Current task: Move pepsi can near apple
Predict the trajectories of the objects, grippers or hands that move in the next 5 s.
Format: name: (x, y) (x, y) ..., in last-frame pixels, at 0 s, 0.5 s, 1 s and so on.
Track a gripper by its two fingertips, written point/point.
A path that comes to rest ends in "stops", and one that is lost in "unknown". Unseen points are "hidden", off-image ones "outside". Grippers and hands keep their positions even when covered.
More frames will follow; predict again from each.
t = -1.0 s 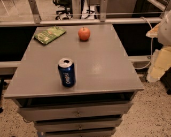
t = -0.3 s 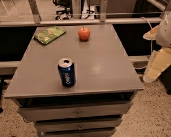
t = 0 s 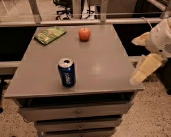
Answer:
blue pepsi can: (67, 73) (67, 73) (67, 73) (67, 73) (67, 73) (67, 73) (67, 73) (67, 72) (67, 72) (77, 64) (80, 61)
robot gripper: (133, 82)/(132, 41) (106, 83)/(109, 43) (89, 84)/(94, 43) (82, 86)/(90, 45) (76, 87)/(85, 47) (69, 88)/(80, 50) (62, 90)/(74, 53) (60, 87)/(71, 57) (60, 79)/(67, 63) (71, 70)/(77, 55) (74, 67)/(81, 52)

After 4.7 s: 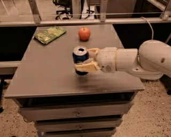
blue pepsi can: (81, 60) (80, 61) (81, 56) (86, 45) (96, 26) (103, 21) (104, 22) (103, 24) (101, 27) (99, 28) (98, 29)
robot gripper: (75, 67)/(82, 52) (74, 67)/(81, 52) (75, 63)/(82, 48) (80, 52)/(86, 37) (91, 33)/(97, 18) (97, 25)/(104, 13) (99, 26)/(105, 15) (97, 28)/(103, 18) (96, 30)/(102, 21) (94, 31)/(100, 22) (92, 33)/(101, 21)

